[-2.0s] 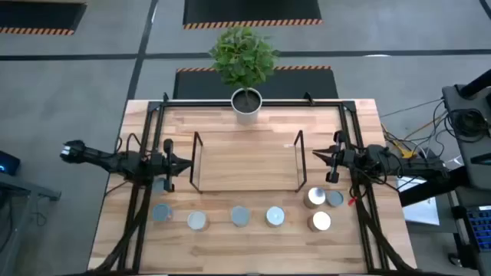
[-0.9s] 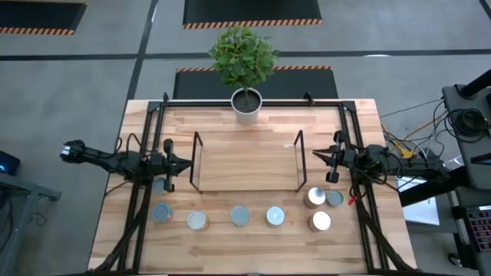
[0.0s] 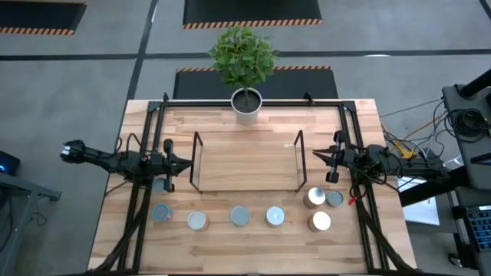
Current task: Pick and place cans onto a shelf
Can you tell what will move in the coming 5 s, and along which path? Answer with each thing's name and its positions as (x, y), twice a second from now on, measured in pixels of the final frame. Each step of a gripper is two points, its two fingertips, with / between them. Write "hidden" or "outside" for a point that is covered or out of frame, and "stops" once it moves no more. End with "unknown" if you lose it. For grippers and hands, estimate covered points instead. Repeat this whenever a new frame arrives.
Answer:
robot's left gripper: (193, 163)/(193, 163) (193, 163)/(193, 163) (189, 157)/(189, 157) (172, 145)/(172, 145) (165, 141)/(165, 141) (160, 138)/(160, 138) (157, 140)/(157, 140) (171, 143)/(171, 143) (190, 150)/(190, 150) (197, 161)/(197, 161) (198, 161)/(198, 161)
robot's right gripper: (309, 154)/(309, 153) (309, 154)/(309, 153) (309, 154)/(309, 153) (311, 155)/(311, 155) (313, 151)/(313, 151) (306, 146)/(306, 145) (293, 149)/(293, 148) (280, 153)/(280, 153) (279, 177)/(279, 176) (279, 198)/(279, 197) (279, 216)/(279, 215)

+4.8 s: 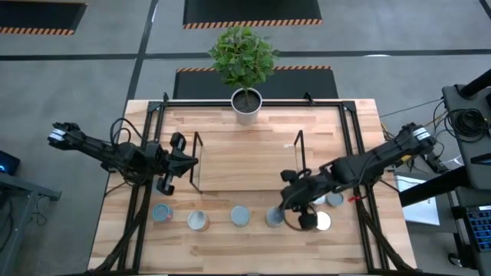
robot's right gripper: (279, 211)/(279, 210) (278, 217)/(278, 216) (274, 213)/(274, 211) (274, 221)/(270, 201) (280, 221)/(278, 200) (280, 225)/(281, 204) (279, 227)/(280, 206) (276, 227)/(277, 206) (277, 226)/(278, 209) (273, 210)/(273, 192) (252, 177)/(251, 160)

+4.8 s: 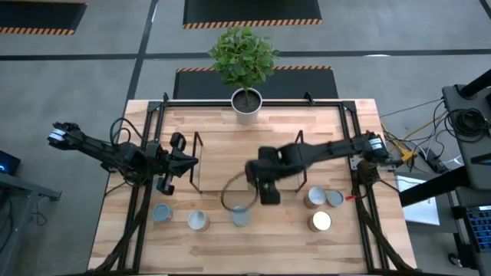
pale green can with silver lid: hidden hidden (244, 174) (245, 175) (245, 175) (245, 175) (240, 175) (233, 175) (225, 175) (222, 175) (219, 174)
robot's right gripper: (260, 187)/(259, 170) (247, 177)/(246, 160) (246, 178)/(245, 162) (247, 180)/(246, 163) (246, 177)/(245, 159) (258, 176)/(257, 166) (261, 171)/(261, 171) (245, 173)/(245, 173) (242, 171)/(242, 171) (228, 170)/(228, 170) (237, 170)/(237, 170)

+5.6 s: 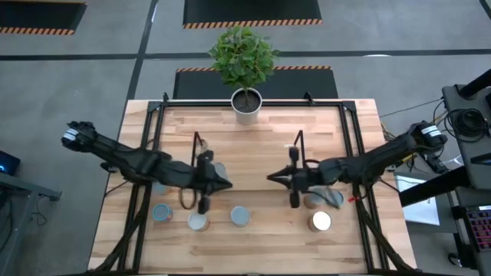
robot's left gripper: (233, 186)/(233, 186) (226, 186)/(226, 186) (225, 176)/(225, 176) (217, 171)/(217, 171) (217, 174)/(217, 174) (213, 175)/(213, 175) (214, 174)/(214, 174) (238, 185)/(238, 185) (241, 196)/(241, 197) (232, 183)/(232, 183) (225, 178)/(225, 178)
robot's right gripper: (267, 177)/(267, 177) (277, 175)/(277, 175) (278, 174)/(278, 174) (278, 174)/(278, 174) (278, 174)/(278, 174) (278, 174)/(278, 174) (278, 174)/(278, 174) (279, 169)/(279, 169) (280, 178)/(280, 178) (298, 194)/(298, 194) (324, 197)/(324, 197)

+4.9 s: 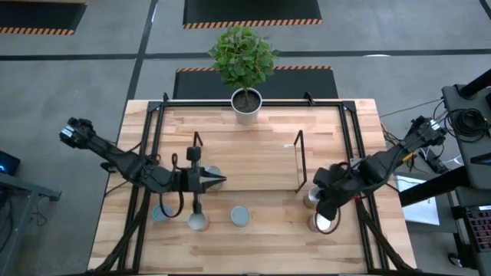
brown can with silver lid: (315, 198) (315, 198) (315, 198) (315, 198) (315, 198) (314, 199) (306, 206) (285, 199) (259, 178) (238, 161) (238, 157)
robot's left gripper: (226, 178)/(226, 178) (226, 179)/(226, 179) (226, 178)/(226, 179) (226, 178)/(226, 178) (226, 178)/(226, 178) (226, 178)/(226, 178) (226, 178)/(226, 178) (227, 178)/(227, 178) (223, 175)/(223, 175) (207, 160)/(207, 160) (205, 158)/(205, 158)
robot's right gripper: (317, 197)/(317, 197) (327, 196)/(327, 196) (319, 199)/(327, 189) (313, 203)/(326, 187) (312, 203)/(324, 189) (311, 204)/(321, 192) (307, 211)/(314, 198) (289, 215)/(293, 199) (258, 192)/(260, 175) (240, 165)/(242, 149) (240, 162)/(241, 147)

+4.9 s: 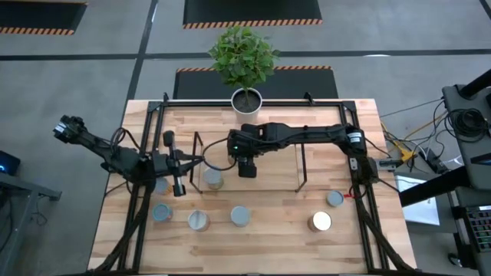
brown can with silver lid: (238, 156) (237, 159) (238, 159) (238, 159) (234, 159) (229, 159) (223, 158) (214, 158) stops
robot's right gripper: (240, 162)/(241, 147) (240, 165)/(240, 149) (239, 164)/(239, 146) (250, 158)/(250, 145) (253, 157)/(253, 157) (232, 154)/(232, 154) (231, 154)/(231, 154) (226, 154)/(226, 154) (216, 150)/(216, 149) (210, 151)/(210, 151) (212, 152)/(212, 152)

